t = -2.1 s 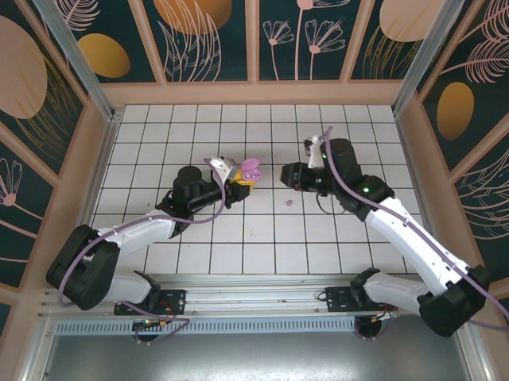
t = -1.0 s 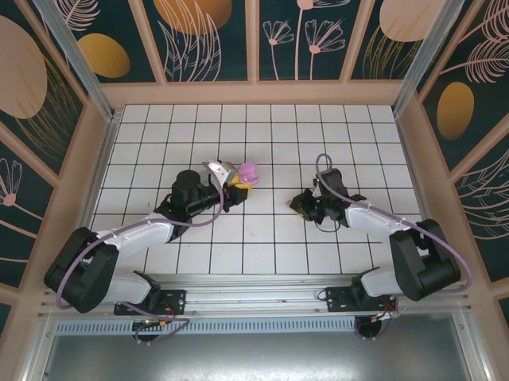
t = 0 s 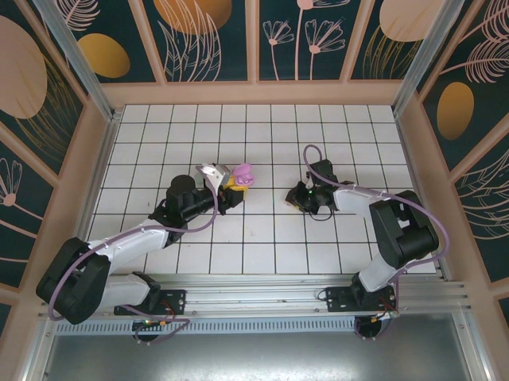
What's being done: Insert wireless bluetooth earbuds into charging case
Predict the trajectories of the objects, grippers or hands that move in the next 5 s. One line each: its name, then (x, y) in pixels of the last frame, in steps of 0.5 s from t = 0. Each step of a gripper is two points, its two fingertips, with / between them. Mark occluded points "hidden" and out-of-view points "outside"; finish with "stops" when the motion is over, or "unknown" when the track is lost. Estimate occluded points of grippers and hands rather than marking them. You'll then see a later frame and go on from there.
pink charging case: (243, 175) (243, 175) (242, 176) (241, 176) (242, 178) (245, 180) (250, 178) (252, 179) stops
robot's left gripper: (240, 179)/(246, 186) (240, 179)/(246, 185) (239, 179)/(245, 186) (238, 180)/(244, 186) (238, 180)/(244, 186) (243, 183)/(249, 189) (248, 181)/(254, 187) (253, 184)/(257, 191) stops
robot's right gripper: (286, 200)/(290, 202) (287, 201)/(292, 204) (285, 202)/(290, 204) (284, 199)/(287, 201) (285, 194)/(289, 195) (286, 185)/(289, 185) (280, 173)/(283, 172) (264, 171)/(266, 169) (261, 181)/(263, 178) (260, 187)/(262, 184) (257, 190)/(262, 184)

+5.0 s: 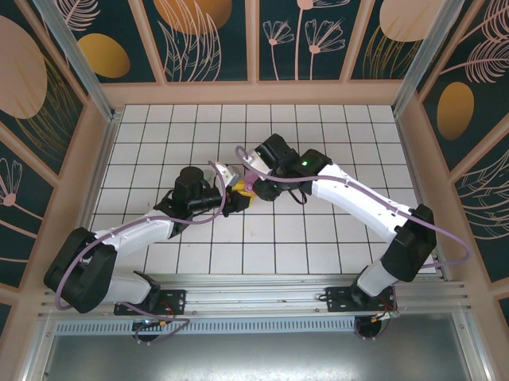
pink charging case: (253, 181) (253, 179) (252, 176) (252, 173) (253, 173) (253, 174) (253, 173) (251, 173) stops
robot's left gripper: (251, 187)/(255, 193) (251, 184)/(255, 191) (249, 180)/(253, 187) (249, 176)/(254, 184) (251, 176)/(255, 184) (251, 176)/(255, 184) (251, 176)/(255, 184) (250, 175)/(254, 183) (250, 171)/(254, 180) (245, 166)/(254, 180) (212, 163)/(236, 180)
robot's right gripper: (257, 190)/(262, 184) (253, 187)/(259, 180) (263, 166)/(271, 160) (263, 155)/(271, 153) (251, 150)/(257, 149) (251, 158)/(255, 156) (254, 171)/(258, 170) (261, 172)/(269, 174) (251, 171)/(254, 173) (251, 170)/(253, 172) (259, 160)/(261, 162)

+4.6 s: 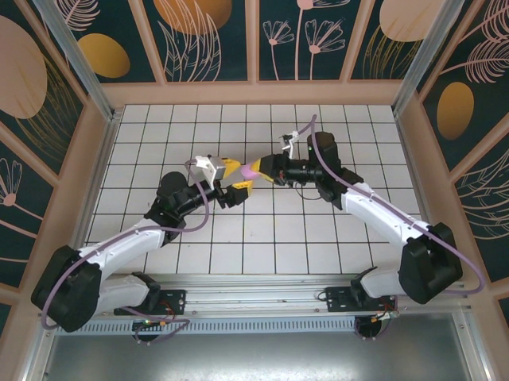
pink charging case: (250, 171) (251, 169) (244, 178) (253, 178) (263, 177) stops
robot's left gripper: (240, 164)/(252, 180) (204, 165)/(229, 180) (187, 187)/(215, 193) (188, 192)/(215, 197) (187, 191)/(214, 196) (178, 167)/(207, 171) (156, 148)/(183, 145) (134, 180)/(163, 174) (136, 181)/(165, 177) (137, 177)/(166, 172) (137, 176)/(166, 171)
robot's right gripper: (253, 168)/(255, 170) (256, 161)/(259, 164) (240, 176)/(243, 178) (256, 174)/(259, 176) (262, 172)/(272, 176) (278, 147)/(296, 149) (321, 155)/(350, 155) (342, 172)/(370, 176) (347, 173)/(374, 177) (347, 169)/(374, 173) (342, 170)/(370, 172)

